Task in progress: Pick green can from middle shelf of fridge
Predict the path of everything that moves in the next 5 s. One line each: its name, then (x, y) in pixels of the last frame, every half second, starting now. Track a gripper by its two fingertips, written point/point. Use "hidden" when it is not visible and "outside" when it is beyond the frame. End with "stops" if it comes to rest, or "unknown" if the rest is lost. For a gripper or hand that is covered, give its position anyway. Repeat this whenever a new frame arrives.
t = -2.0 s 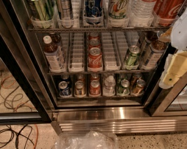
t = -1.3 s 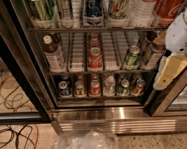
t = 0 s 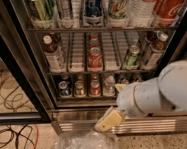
robot gripper: (97, 129)/(116, 86) (94, 124)/(117, 83) (92, 119)/(117, 81) (91, 116)/(119, 80) (92, 116)/(123, 82) (92, 115)/(125, 83) (91, 111)/(126, 80) (95, 97)/(134, 74) (102, 89)/(144, 73) (102, 88)/(145, 73) (97, 88)/(140, 73)

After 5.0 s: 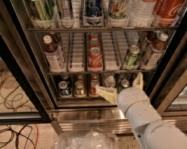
robot gripper: (97, 88)/(140, 73) (96, 83)/(140, 71) (96, 79)/(140, 70) (100, 76)/(145, 70) (105, 72)/(150, 70) (105, 71)/(149, 70) (107, 68)/(148, 69) (110, 62)/(150, 65) (113, 58)/(146, 62) (117, 58)/(143, 61) (115, 59)/(144, 62)

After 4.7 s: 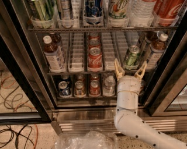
robot gripper: (116, 59)/(146, 62) (114, 60)/(144, 62) (115, 58)/(143, 61) (117, 54)/(144, 58) (119, 52)/(144, 56) (121, 51)/(144, 55) (122, 51)/(144, 55) (124, 52)/(143, 55) (125, 52)/(142, 54) (124, 51)/(142, 53) (123, 50)/(141, 52)

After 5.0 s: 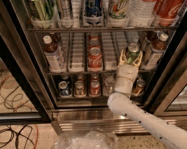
green soda can: (131, 54) (131, 50) (131, 46) (140, 46) (145, 49) (144, 48) (138, 49) (131, 51) (122, 65) (114, 79) (113, 87)
robot gripper: (123, 50)/(141, 52) (122, 45)/(141, 47) (121, 41)/(141, 42) (130, 43)/(150, 41) (134, 47)/(155, 43) (133, 47)/(154, 42) (127, 48)/(148, 42) (121, 52)/(140, 43) (112, 67)/(130, 56) (104, 82)/(121, 69) (103, 90)/(119, 76)

